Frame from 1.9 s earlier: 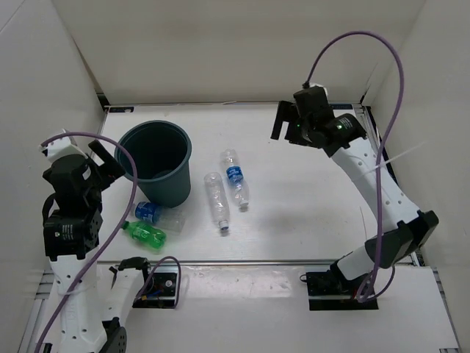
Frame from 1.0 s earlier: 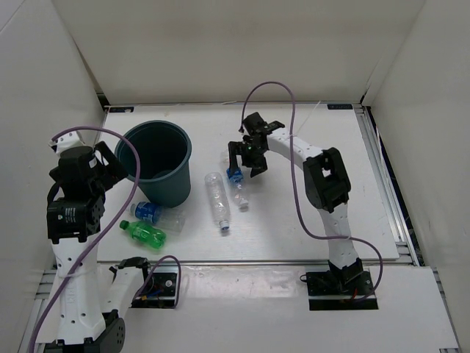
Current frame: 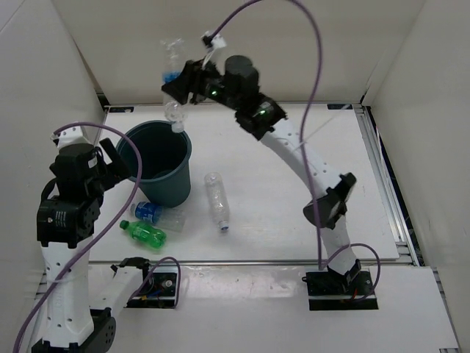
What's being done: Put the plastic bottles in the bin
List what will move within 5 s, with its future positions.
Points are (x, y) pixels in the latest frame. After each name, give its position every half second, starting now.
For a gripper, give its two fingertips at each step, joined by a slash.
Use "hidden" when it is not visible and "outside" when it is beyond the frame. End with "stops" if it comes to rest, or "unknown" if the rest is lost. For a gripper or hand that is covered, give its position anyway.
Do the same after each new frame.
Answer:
slim clear bottle with blue label: (173, 84) (159, 140) (154, 162) (156, 161) (156, 161) (156, 161) (156, 161) (155, 162) (157, 159) (163, 157) (163, 157)
clear unlabelled bottle: (217, 201) (217, 201) (217, 201) (217, 201) (221, 200) (224, 201) (213, 136) (167, 141) (143, 167) stops
robot's left gripper: (90, 177)/(120, 163) (81, 180)/(112, 166) (85, 194)/(114, 178) (87, 201)/(116, 183) (92, 209)/(118, 190) (95, 208)/(121, 189) (99, 213)/(120, 191) (106, 212)/(127, 189) (126, 233)/(138, 208) (146, 246)/(152, 221) (150, 245)/(153, 229)
robot's right gripper: (162, 88)/(175, 83) (157, 138)/(181, 126) (214, 166)/(235, 161) (206, 189)/(223, 186) (216, 186)/(234, 185) (215, 195)/(226, 194) (206, 131)/(217, 129) (147, 126)/(159, 118) (166, 114)/(191, 101) (199, 124)/(223, 111) (216, 121)/(243, 108)

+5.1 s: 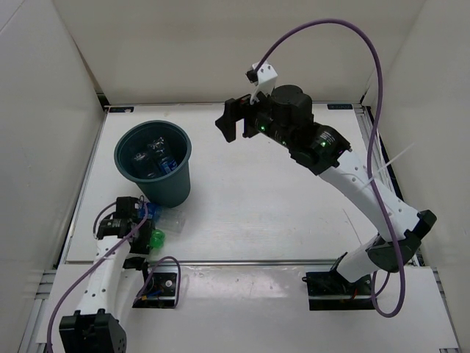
green bottle: (142, 234) (114, 192) (113, 144) (158, 161) (171, 162) stops
wide clear bottle with blue label: (158, 215) (158, 215) (158, 215) (158, 215) (158, 215) (159, 214) (159, 212) (149, 213) (129, 187) (126, 139) (147, 152)
robot's left gripper: (150, 246)/(152, 230) (113, 205)/(114, 185) (118, 158)/(128, 142) (122, 162)/(143, 143) (132, 217)/(138, 192) (156, 227)/(157, 205) (158, 219)/(159, 202) (151, 213)/(151, 198) (122, 193)/(126, 177) (114, 140)/(131, 126) (105, 143)/(131, 128)
robot's right gripper: (217, 121)/(244, 109) (225, 121)/(252, 111) (224, 121)/(251, 112) (225, 121)/(251, 115) (225, 130)/(251, 126) (231, 142)/(256, 135) (242, 139)/(267, 133) (242, 140)/(266, 135) (233, 142)/(256, 139) (229, 133)/(252, 130) (240, 123)/(263, 125)

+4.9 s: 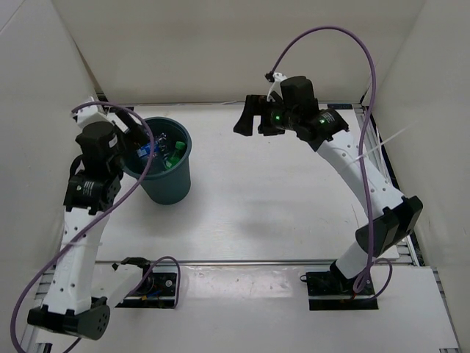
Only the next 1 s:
robot's left gripper: (114, 141)/(139, 127) (87, 169)/(116, 153) (76, 196)/(106, 178)
robot's right gripper: (235, 128)/(258, 128) (256, 110)/(276, 119) (278, 118)/(294, 133)

